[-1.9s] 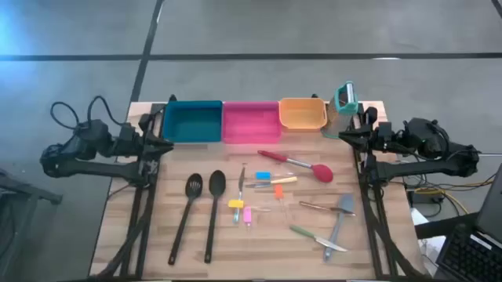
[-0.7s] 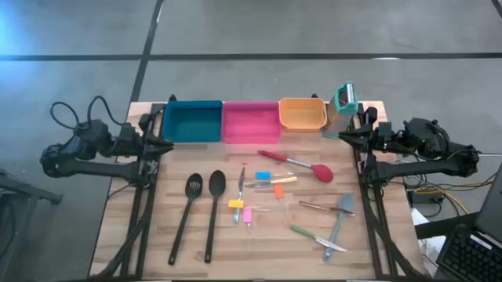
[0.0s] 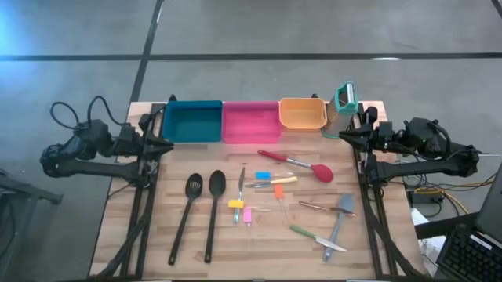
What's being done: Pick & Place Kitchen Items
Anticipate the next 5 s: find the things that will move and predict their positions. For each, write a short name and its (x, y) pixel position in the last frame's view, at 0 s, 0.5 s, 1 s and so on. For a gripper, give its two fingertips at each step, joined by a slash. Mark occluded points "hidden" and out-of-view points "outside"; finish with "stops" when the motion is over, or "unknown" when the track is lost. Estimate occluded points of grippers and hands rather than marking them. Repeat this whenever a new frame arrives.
robot's right gripper: (337, 136)/(337, 134) (316, 141)/(316, 139) (299, 150)/(299, 148) (288, 159)/(288, 157) (283, 153)/(283, 152) (281, 147)/(281, 145) (309, 173)/(309, 171) (325, 194)/(325, 192) (323, 202)/(324, 196) (324, 206)/(325, 199) (325, 213)/(326, 206)

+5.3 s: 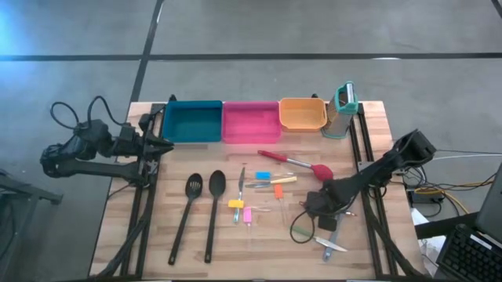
copper metal knife: (327, 208) (324, 208) (313, 179) (299, 157) (284, 136) (267, 117) (254, 115) (252, 117) stops
robot's right gripper: (326, 212)/(326, 207) (319, 209)/(319, 208) (305, 178)/(305, 177) (294, 155)/(294, 154) (273, 136)/(274, 134) (259, 115)/(259, 114) (249, 114)/(249, 113) (248, 118)/(247, 117) (249, 122)/(249, 121) stops

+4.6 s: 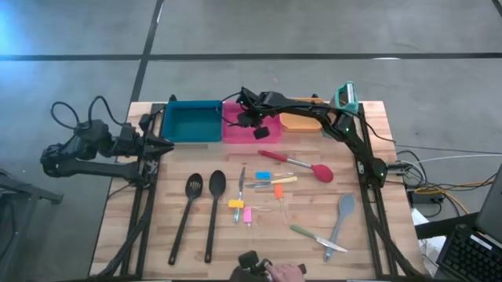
robot's right gripper: (249, 122)/(249, 122) (249, 120)/(249, 120) (251, 125)/(250, 125) (249, 128)/(249, 127) (247, 128)/(247, 126) (246, 128)/(245, 124) (252, 128)/(252, 124) (260, 134)/(260, 132) (265, 137)/(265, 136) (280, 145)/(280, 143) (297, 157)/(298, 155)

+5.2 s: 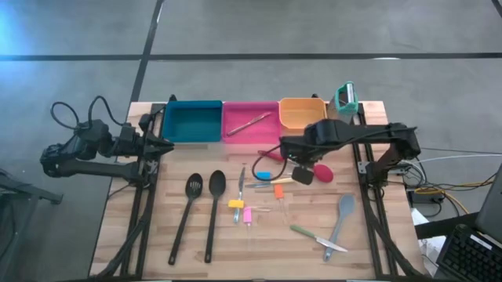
red serving spoon: (298, 164) (298, 164) (298, 164) (298, 164) (298, 164) (298, 164) (298, 164) (297, 162) (296, 153) (294, 150) (290, 152)

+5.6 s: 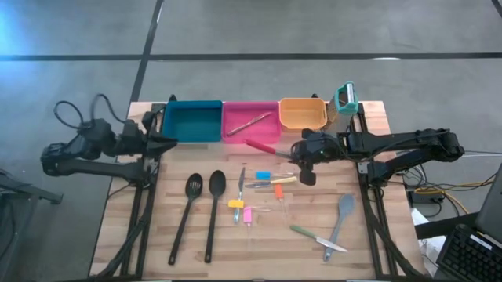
red serving spoon: (285, 155) (284, 156) (282, 158) (278, 158) (271, 157) (268, 156) (266, 154) (264, 153) (222, 117) (196, 115) (185, 116)
robot's left gripper: (188, 143)/(188, 146) (218, 144)/(218, 151) (222, 134)/(223, 146) (244, 141)/(244, 153) (244, 150)/(244, 161) (242, 152)/(242, 157) (240, 150)/(239, 153) (230, 142)/(230, 146) (193, 124)/(194, 126) (172, 126)/(173, 128) (162, 126)/(163, 128)
robot's right gripper: (288, 161)/(288, 159) (284, 160)/(285, 157) (292, 163)/(292, 161) (289, 166)/(289, 163) (284, 160)/(285, 157) (285, 160)/(285, 157) (284, 161)/(284, 157) (288, 163)/(289, 152) (298, 159)/(300, 149) stops

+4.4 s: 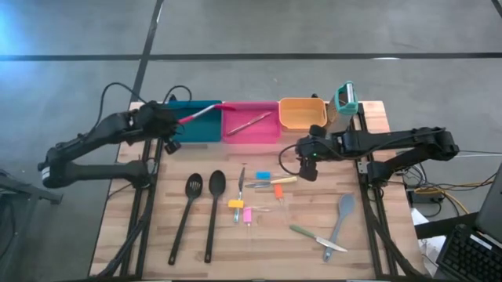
red serving spoon: (198, 114) (185, 116) stops
robot's left gripper: (175, 124)/(176, 126) (162, 127)/(163, 128) (165, 128)/(166, 130) (167, 132)/(168, 134) (162, 133)/(164, 136) (162, 130)/(165, 137) (166, 125)/(171, 132) (179, 131)/(185, 138) (214, 148)/(217, 157) (217, 146)/(222, 156) (215, 142)/(220, 151)
robot's right gripper: (296, 158)/(299, 148) (296, 158)/(298, 148) (294, 158)/(296, 148) (294, 158)/(296, 148) (294, 158)/(296, 148) (294, 158)/(296, 148) (294, 158)/(296, 148) (294, 158)/(296, 148) (285, 161)/(287, 151) (267, 184)/(266, 176) (251, 194)/(251, 186)

